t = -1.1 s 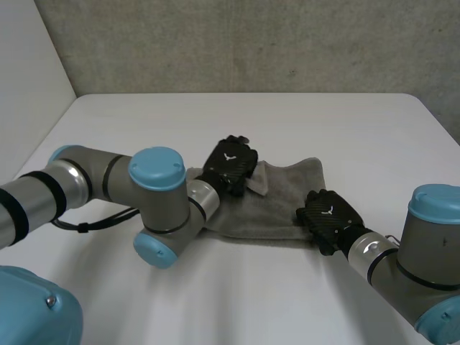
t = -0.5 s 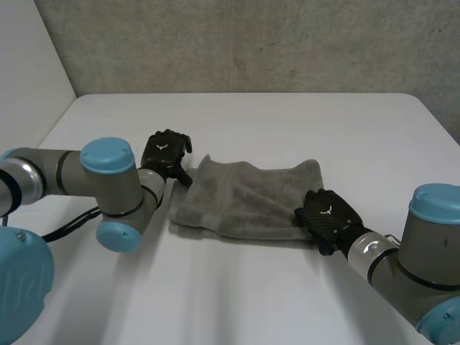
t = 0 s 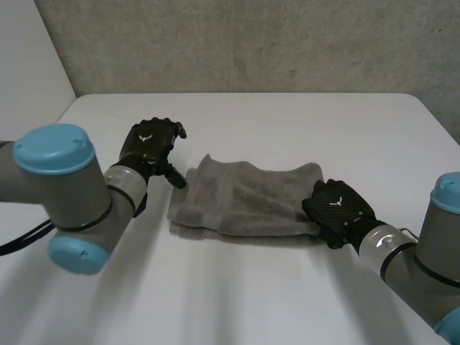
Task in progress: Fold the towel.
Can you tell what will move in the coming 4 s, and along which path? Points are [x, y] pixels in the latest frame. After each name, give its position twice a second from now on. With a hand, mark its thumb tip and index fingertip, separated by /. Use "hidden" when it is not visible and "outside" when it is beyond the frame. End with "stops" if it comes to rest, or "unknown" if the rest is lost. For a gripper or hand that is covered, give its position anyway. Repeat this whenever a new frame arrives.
gray towel: [248, 203] [250, 204] [250, 204] [267, 205] [258, 211] [249, 214] [249, 214] [249, 216] [249, 219]
left black-gloved robot hand: [183, 185]/[184, 137] [166, 204]/[170, 188] [171, 221]/[175, 165] [155, 196]/[157, 179] [154, 205]/[158, 155] [141, 182]/[147, 178] [176, 194]/[182, 170] [226, 231]/[233, 177] [226, 243]/[230, 193]
right black-gloved robot hand: [321, 232]/[306, 212] [341, 246]/[328, 225] [328, 243]/[315, 226] [346, 206]/[336, 192] [264, 200]/[248, 185] [236, 239]/[214, 206] [287, 224]/[260, 159] [279, 233]/[259, 176] [274, 241]/[257, 185]

